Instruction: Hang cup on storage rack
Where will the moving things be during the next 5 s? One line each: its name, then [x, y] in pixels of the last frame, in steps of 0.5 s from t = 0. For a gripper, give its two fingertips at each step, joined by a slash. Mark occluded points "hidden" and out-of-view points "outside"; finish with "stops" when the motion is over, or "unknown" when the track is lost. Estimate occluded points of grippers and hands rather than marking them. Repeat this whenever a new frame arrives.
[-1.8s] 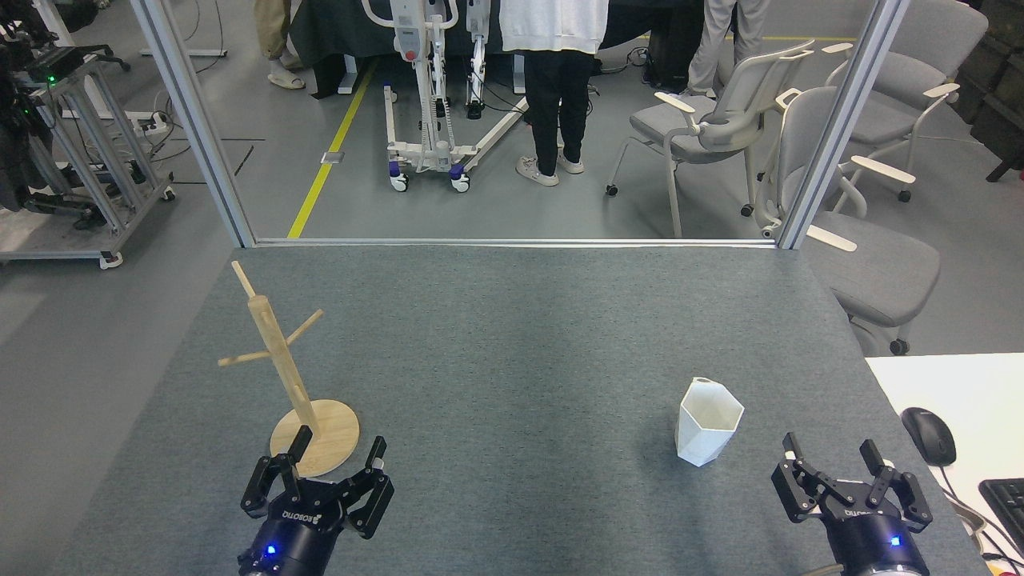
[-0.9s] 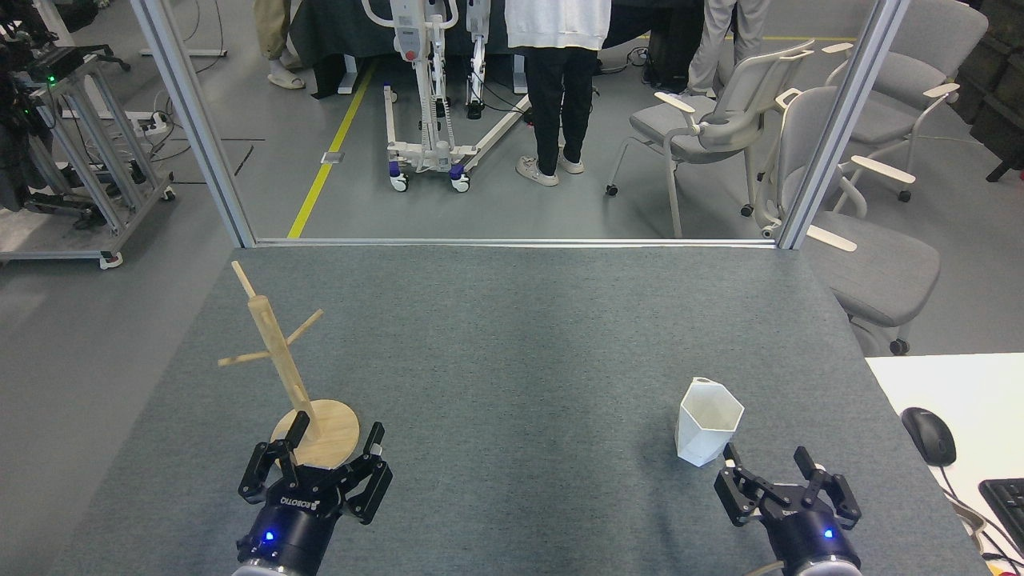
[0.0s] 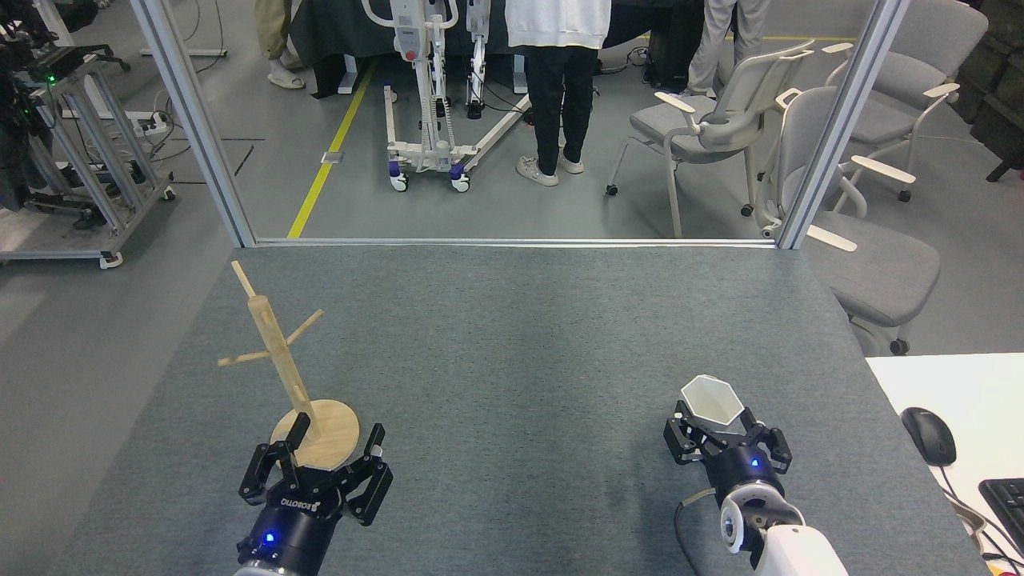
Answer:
white hexagonal cup: [709, 414] [704, 414] [708, 406] [695, 399] [639, 388] [582, 353] [571, 325] [569, 326] [564, 335] [550, 343] [535, 349]
robot's left gripper: [311, 414]/[379, 425] [311, 415]/[379, 425] [310, 415]/[378, 426] [310, 416]/[378, 426] [312, 416]/[380, 426] [315, 418]/[382, 429] [382, 433]/[444, 455] [506, 432]/[565, 451] [516, 402]/[575, 417] [518, 376]/[577, 392] [517, 370]/[575, 385]
robot's right gripper: [744, 413]/[686, 408] [722, 407]/[682, 404] [711, 393]/[696, 393] [696, 396]/[696, 396] [628, 374]/[628, 374] [571, 346]/[571, 346] [577, 300]/[577, 300] [571, 316]/[571, 316] [566, 328]/[566, 328] [556, 334]/[556, 334] [533, 342]/[533, 342]

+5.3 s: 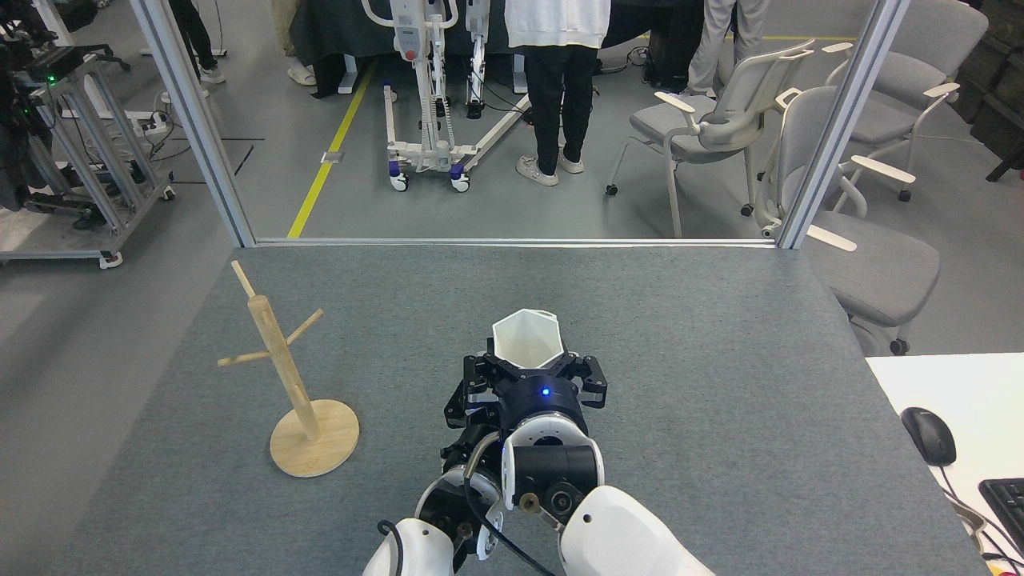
white hexagonal cup: [526, 354] [528, 351] [531, 348] [532, 347] [527, 346] [477, 374] [348, 428] [247, 434] [213, 421] [193, 407] [192, 399]
robot's left gripper: [519, 358]/[557, 366] [540, 355]/[540, 355] [546, 356]/[546, 356] [547, 356]/[547, 356] [545, 348]/[545, 348] [511, 363]/[511, 363] [353, 415]/[353, 415] [239, 426]/[239, 426] [213, 406]/[213, 406] [185, 402]/[185, 402] [187, 394]/[187, 394]
robot's right gripper: [528, 345]/[526, 345] [566, 369]/[494, 368] [567, 357]/[492, 357] [576, 306]/[496, 308] [722, 287]/[647, 286] [814, 432]/[746, 424] [830, 447]/[760, 438] stops

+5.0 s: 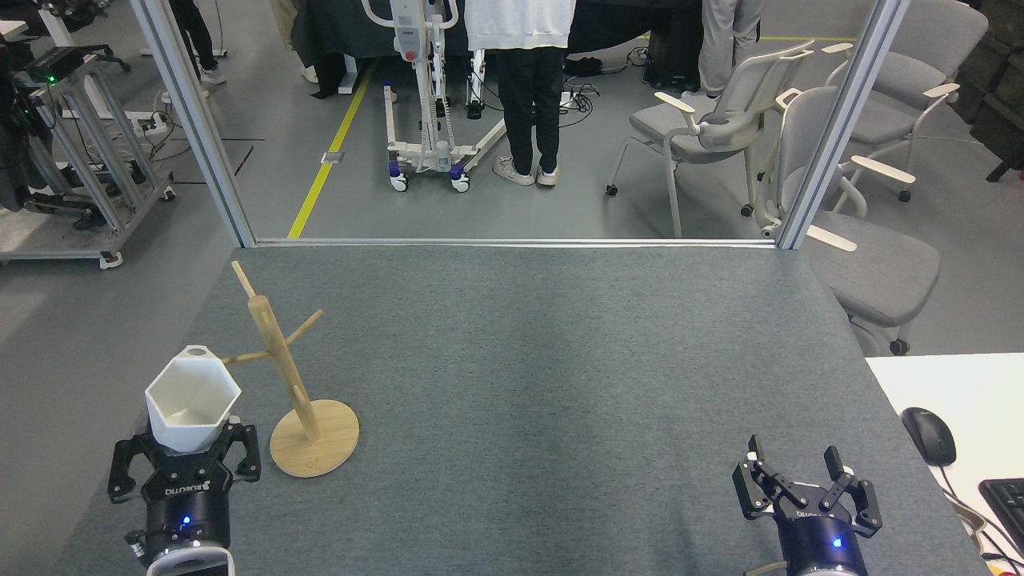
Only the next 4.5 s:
white hexagonal cup: [190, 400] [208, 392] [214, 397] [199, 394] [198, 398] [206, 397] [226, 396] [239, 395] [249, 400] [256, 398]
robot's left gripper: [186, 395]/[186, 395] [201, 386]/[201, 386] [206, 390]/[206, 390] [191, 392]/[191, 392] [190, 395]/[191, 395] [196, 394]/[197, 394] [216, 394]/[219, 393] [195, 390]/[275, 387] [200, 395]/[280, 393] [250, 482]/[323, 482]
robot's right gripper: [829, 451]/[760, 441] [829, 450]/[760, 440] [832, 444]/[762, 434] [833, 444]/[763, 434] [833, 443]/[763, 432] [842, 429]/[772, 420] [802, 391]/[737, 383] stops

